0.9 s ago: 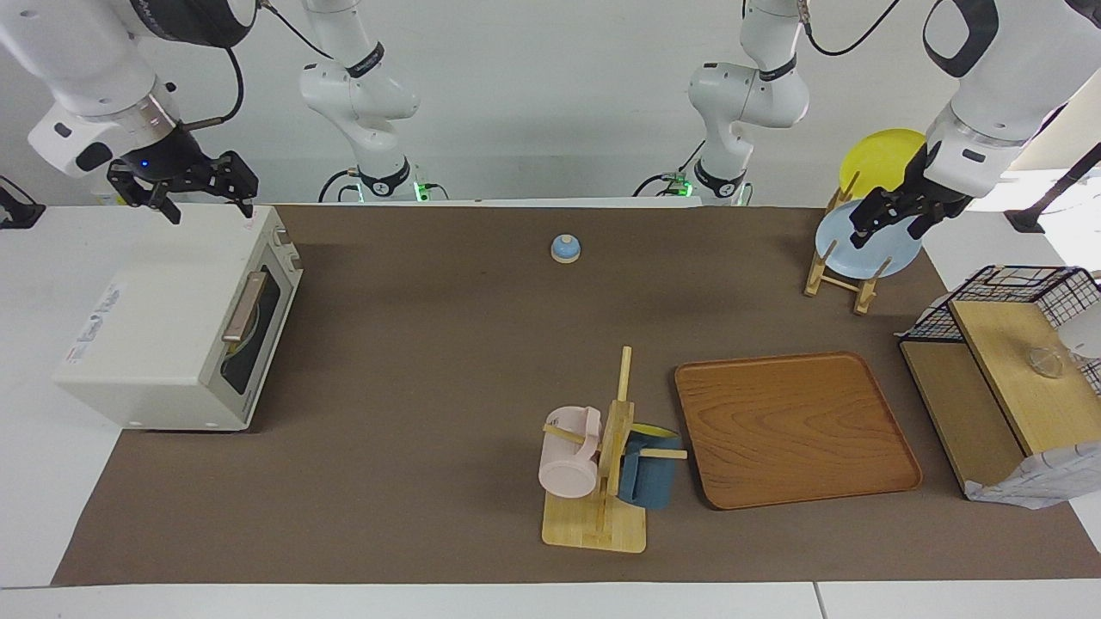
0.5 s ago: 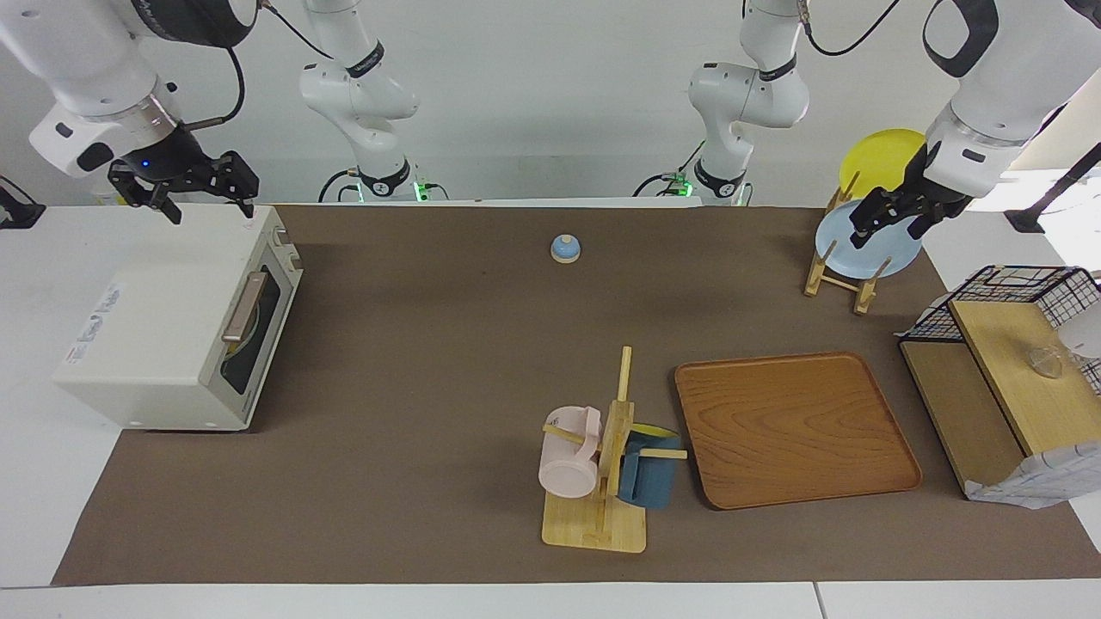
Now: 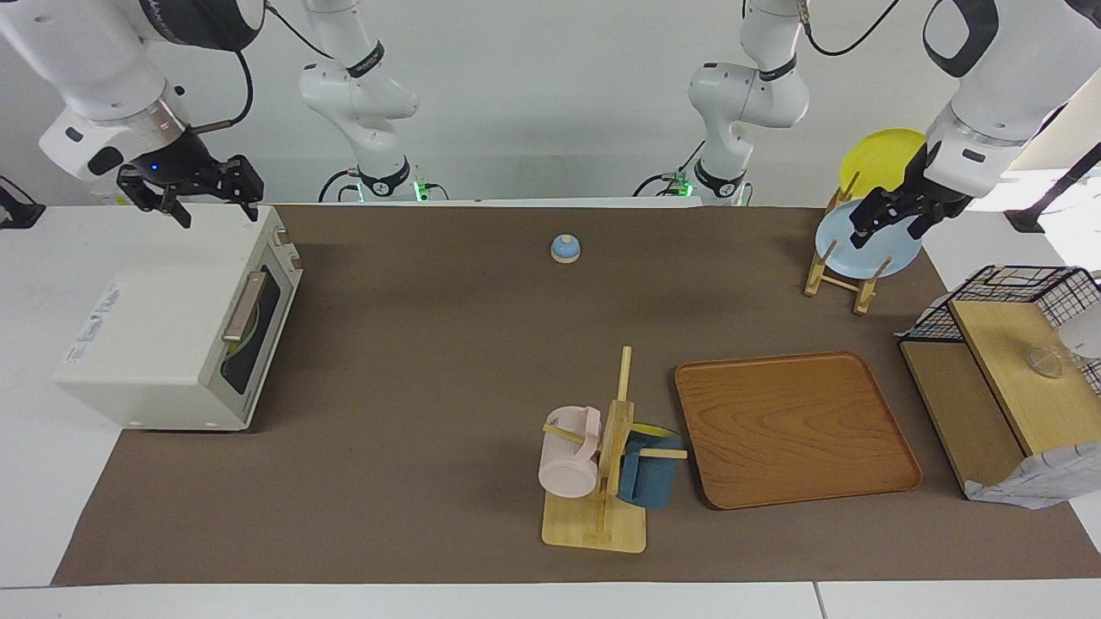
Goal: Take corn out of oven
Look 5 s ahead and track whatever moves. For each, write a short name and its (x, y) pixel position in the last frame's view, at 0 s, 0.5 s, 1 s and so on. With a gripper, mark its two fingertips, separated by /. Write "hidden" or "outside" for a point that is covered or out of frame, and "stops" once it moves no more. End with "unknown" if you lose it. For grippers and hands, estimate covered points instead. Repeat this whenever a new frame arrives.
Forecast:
oven door with glass window: (256, 328) (256, 328) (256, 328) (264, 331) (291, 339) (311, 354) stops
pale green plate: hidden hidden hidden (229, 325) (237, 326) (251, 330) (255, 333) (256, 334) (256, 336) (313, 336) (461, 315)
yellow corn cob: hidden hidden hidden (232, 320) (246, 317) (268, 318) (271, 324) (267, 330) (265, 333) (311, 328) (456, 309)
robot's right gripper: (190, 223)/(252, 218) (261, 275)/(269, 273) (239, 300)/(240, 300) (252, 307)/(253, 307) (332, 338)/(333, 338) (371, 372)/(371, 372) (322, 340)/(353, 341) (298, 331)/(328, 332) (299, 331)/(313, 332) (355, 326)/(356, 326) (509, 305)/(510, 305)

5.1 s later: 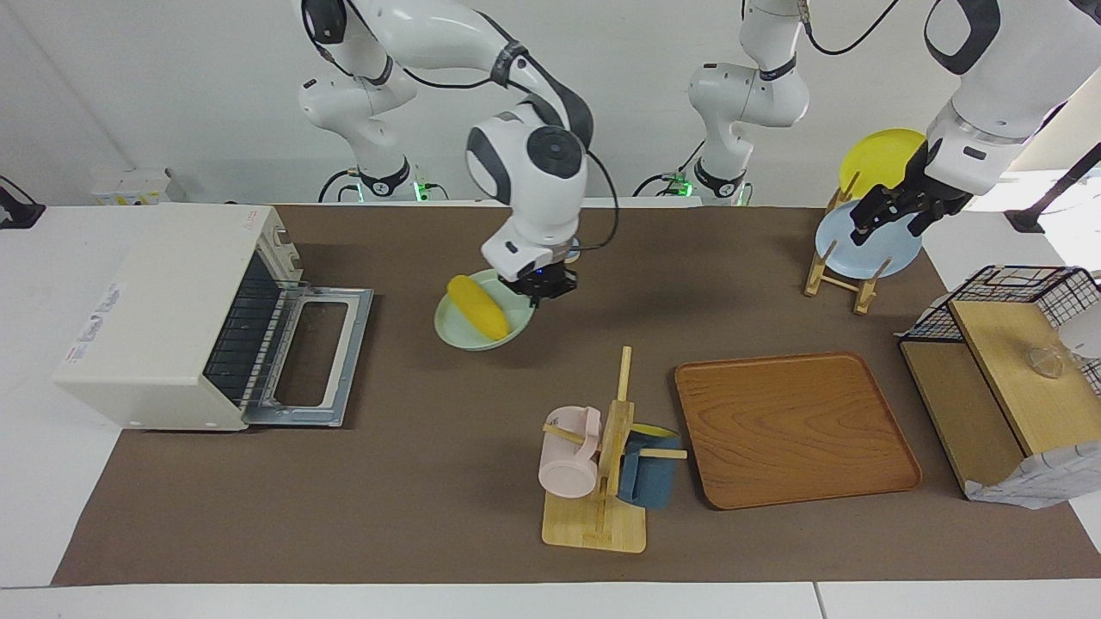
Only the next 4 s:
oven door with glass window: (311, 354) (311, 354) (311, 354) (311, 354) (311, 354) (302, 343) (261, 330) stops
pale green plate: (483, 311) (556, 336) stops
yellow corn cob: (478, 306) (554, 332) (563, 335) (563, 335) (566, 336) (586, 349) (735, 421) (766, 435) (767, 430)
robot's left gripper: (861, 240)/(914, 231) (863, 237)/(918, 228) (804, 265)/(856, 257) (606, 309)/(643, 290) (559, 341)/(592, 321) (564, 349)/(585, 337) (719, 410)/(747, 404) (755, 409)/(800, 406) (874, 269)/(931, 261)
robot's right gripper: (537, 306)/(538, 306) (598, 334)/(611, 337) (455, 329)/(479, 333) (380, 347)/(380, 347) (363, 358)/(363, 358) (351, 347)/(352, 347) (239, 307)/(242, 307) (198, 257)/(250, 254) (207, 216)/(277, 214)

